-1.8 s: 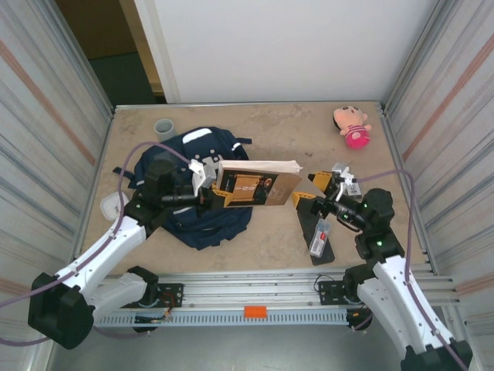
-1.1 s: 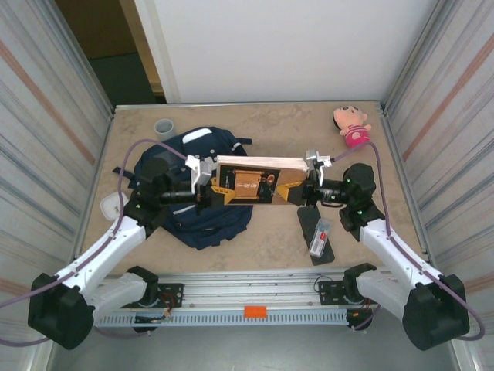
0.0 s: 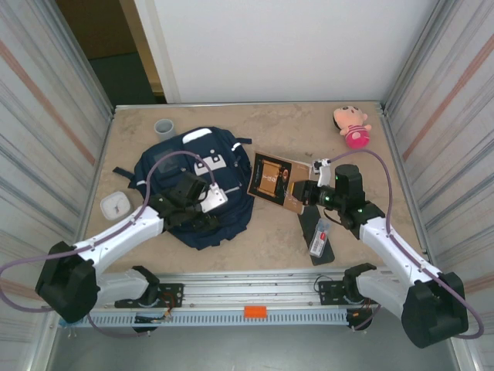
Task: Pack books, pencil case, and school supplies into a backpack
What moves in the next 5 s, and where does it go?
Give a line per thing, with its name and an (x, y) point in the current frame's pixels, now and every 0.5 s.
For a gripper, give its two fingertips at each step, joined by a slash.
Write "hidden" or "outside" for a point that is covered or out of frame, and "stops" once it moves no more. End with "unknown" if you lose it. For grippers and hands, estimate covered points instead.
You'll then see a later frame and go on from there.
brown and black book: (279, 182) (278, 183) (290, 184) (287, 195) (258, 202) (239, 190) (223, 177) (219, 176) (215, 176) (213, 175) hidden
navy blue backpack: (197, 186) (196, 184) (201, 185) (205, 187) (207, 188) (208, 188) (209, 188) (209, 187) (209, 187) (211, 187) (214, 188)
robot's left gripper: (203, 198)/(213, 218) (210, 202)/(211, 203) (214, 181)/(214, 182) (214, 170)/(214, 170) (214, 163)/(214, 163) (212, 160)/(212, 160) (211, 157)/(211, 157) (208, 153)/(209, 153) (206, 155)/(206, 155) (207, 164)/(207, 164) (237, 209)/(237, 209)
robot's right gripper: (290, 186)/(292, 186) (289, 186)/(291, 186) (303, 184)/(305, 185) (299, 200)/(300, 202) (269, 206)/(271, 208) (247, 193)/(249, 195) (221, 179)/(223, 181) (210, 173)/(214, 178) (224, 187)/(234, 201) (254, 184)/(267, 195) (278, 187)/(296, 194)

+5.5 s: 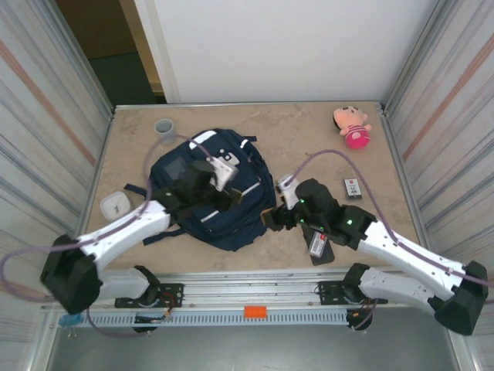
navy blue backpack: (214, 188) (213, 187) (217, 180) (228, 170) (230, 169) (229, 169) (225, 170) (220, 171) (215, 173) stops
robot's left gripper: (224, 183)/(238, 192) (176, 192)/(193, 192) (178, 199)/(193, 198) (187, 198)/(200, 200) (196, 203)/(202, 204) (199, 200)/(200, 200) (215, 204)/(216, 204) (232, 203)/(239, 214) (173, 189)/(192, 193) (182, 193)/(196, 207) (169, 189)/(185, 203)
robot's right gripper: (264, 212)/(281, 199) (238, 247)/(237, 222) (239, 223)/(238, 222) (262, 183)/(262, 183) (259, 182)/(259, 181) (259, 180)/(259, 180) (256, 184)/(256, 183) (250, 192)/(250, 191) (239, 204)/(239, 203) (248, 221)/(249, 204) (213, 214)/(226, 211)

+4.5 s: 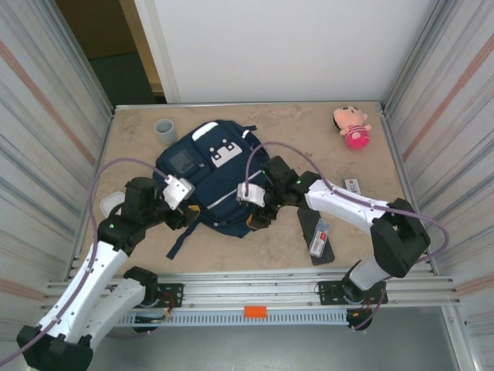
robot's left gripper: (181, 193)/(196, 207) (169, 189)/(185, 203) (170, 188)/(187, 201) (171, 188)/(188, 201) (175, 189)/(190, 203) (202, 205)/(206, 226) (213, 209)/(213, 210) (215, 211)/(215, 211) (211, 208)/(211, 208) (202, 200)/(204, 208) (231, 203)/(233, 217)
robot's right gripper: (248, 221)/(249, 205) (213, 213)/(226, 210) (218, 223)/(230, 225) (220, 226)/(226, 227) (221, 222)/(221, 222) (222, 208)/(223, 208) (228, 206)/(228, 206) (229, 207)/(230, 207) (254, 196)/(254, 196) (254, 200)/(254, 200) (246, 204)/(246, 204)

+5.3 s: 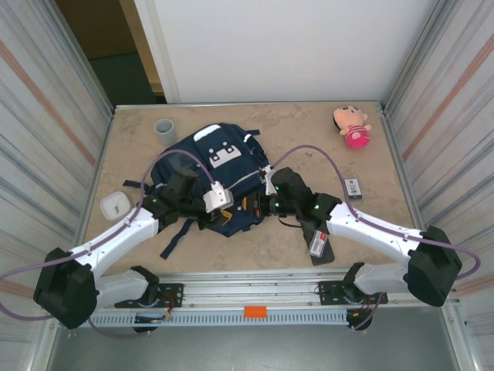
navy blue backpack: (211, 179) (206, 180) (205, 183) (205, 184) (210, 180) (205, 182) (203, 185) (203, 190) (204, 194) (208, 200) (208, 200)
robot's left gripper: (229, 208)/(231, 215) (210, 209)/(210, 209) (223, 210)/(226, 226) (229, 208)/(230, 209) (202, 203)/(207, 216) (231, 208)/(233, 217) (216, 209)/(216, 210) (211, 216)/(211, 216) (207, 214)/(208, 215) (187, 178)/(206, 195) (162, 199)/(180, 193)
robot's right gripper: (245, 203)/(245, 203) (260, 192)/(260, 192) (245, 199)/(245, 199) (245, 198)/(245, 198) (258, 192)/(258, 192) (243, 198)/(243, 198) (260, 187)/(260, 187) (267, 180)/(267, 180) (260, 169)/(260, 169) (268, 159)/(278, 160) (235, 190)/(245, 188)

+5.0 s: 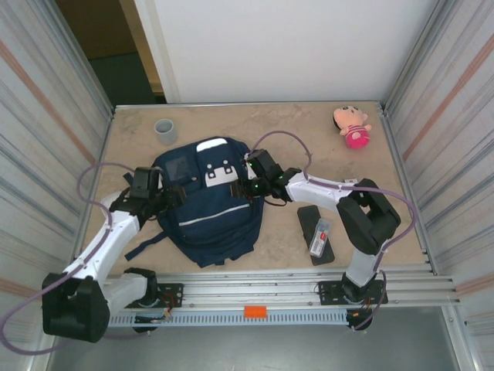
navy blue backpack: (208, 200) (224, 199) (232, 200) (233, 202) (230, 203) (225, 206) (219, 208) (219, 208) (219, 209) (220, 208) (221, 205)
robot's left gripper: (162, 200)/(180, 194) (185, 201)/(199, 196) (194, 200)/(213, 198) (229, 203)/(238, 225) (241, 213)/(242, 231) (230, 203)/(230, 203) (214, 208)/(214, 208) (214, 208)/(215, 209) (214, 211)/(215, 212) (214, 209)/(214, 210) (216, 206)/(216, 207)
robot's right gripper: (235, 190)/(245, 189) (256, 210)/(266, 211) (268, 202)/(279, 203) (286, 194)/(296, 196) (286, 199)/(297, 201) (288, 197)/(298, 199) (272, 184)/(282, 183) (262, 183)/(269, 182) (262, 194)/(265, 194) (267, 190)/(267, 190) (264, 201)/(264, 201)

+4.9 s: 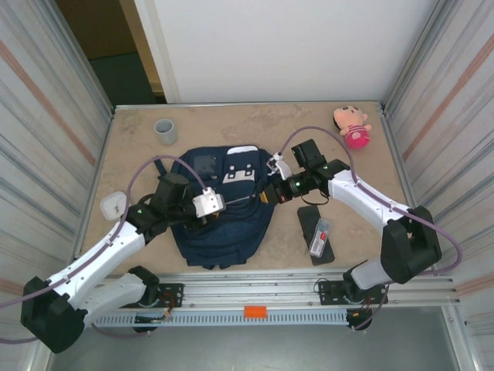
navy blue backpack: (221, 206) (221, 202) (221, 199) (221, 197) (221, 195) (222, 193) (223, 191) (225, 190) (225, 190) (226, 196) (222, 192)
robot's left gripper: (217, 208)/(217, 208) (216, 203)/(217, 204) (217, 201)/(217, 202) (218, 198)/(218, 198) (219, 193)/(220, 194) (221, 191)/(221, 192) (227, 194)/(228, 195) (229, 189)/(229, 190) (229, 188)/(230, 189) (228, 198)/(228, 198) (226, 193)/(226, 194)
robot's right gripper: (263, 198)/(263, 198) (263, 206)/(263, 206) (260, 212)/(263, 212) (266, 202)/(266, 202) (244, 210)/(244, 210) (246, 206)/(247, 206) (231, 213)/(231, 212) (238, 205)/(238, 205) (228, 207)/(237, 208) (248, 185)/(258, 191) (251, 186)/(251, 187)

